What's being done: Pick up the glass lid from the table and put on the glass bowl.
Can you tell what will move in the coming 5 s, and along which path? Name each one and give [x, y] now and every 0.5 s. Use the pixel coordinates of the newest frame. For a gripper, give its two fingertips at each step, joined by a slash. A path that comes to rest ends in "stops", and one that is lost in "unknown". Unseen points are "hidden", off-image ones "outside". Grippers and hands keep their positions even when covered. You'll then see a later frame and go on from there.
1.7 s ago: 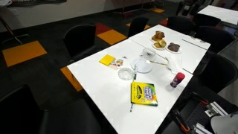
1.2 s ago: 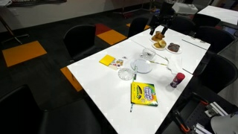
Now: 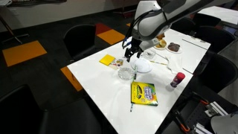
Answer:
glass lid: [126, 74] [126, 74] [126, 74] [126, 74] [126, 74] [125, 73] [125, 73] [127, 70] [134, 62] [142, 54] [151, 55]
green and black marker: [135, 73] [135, 73] [135, 73] [135, 73] [135, 73] [135, 73] [134, 73] [132, 73] [128, 72] [123, 72] [123, 72]
thin green pencil: [134, 74] [134, 74] [134, 74] [134, 74] [134, 74] [134, 74] [133, 74] [131, 74] [126, 73] [121, 73] [121, 73]
gripper: [137, 57]/[128, 61] [136, 59]/[127, 63] [137, 61]/[129, 65] [134, 64]/[126, 69] [130, 66]/[122, 71] [128, 69]/[123, 72] [125, 69]/[124, 70] [125, 69]/[124, 70] [130, 58]/[128, 58] [144, 50]/[143, 50] [154, 50]/[152, 50]

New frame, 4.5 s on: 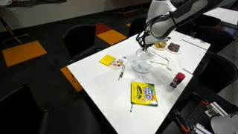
glass lid: [144, 54] [151, 55] [149, 56] [146, 52] [146, 52] [148, 52] [150, 52] [150, 52] [150, 52] [150, 51] [147, 51]
gripper: [145, 49]/[144, 50] [154, 50]/[152, 50] [152, 52]/[151, 51] [148, 48]/[147, 48] [148, 47]/[146, 47] [151, 47]/[150, 47] [153, 48]/[151, 47] [153, 48]/[151, 48] [153, 49]/[152, 49] [154, 47]/[152, 47] [149, 47]/[148, 46]

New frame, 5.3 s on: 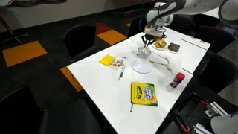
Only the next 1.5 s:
gripper: [147, 47]/[145, 47] [147, 47]/[145, 47] [149, 49]/[146, 48] [149, 42]/[141, 41]

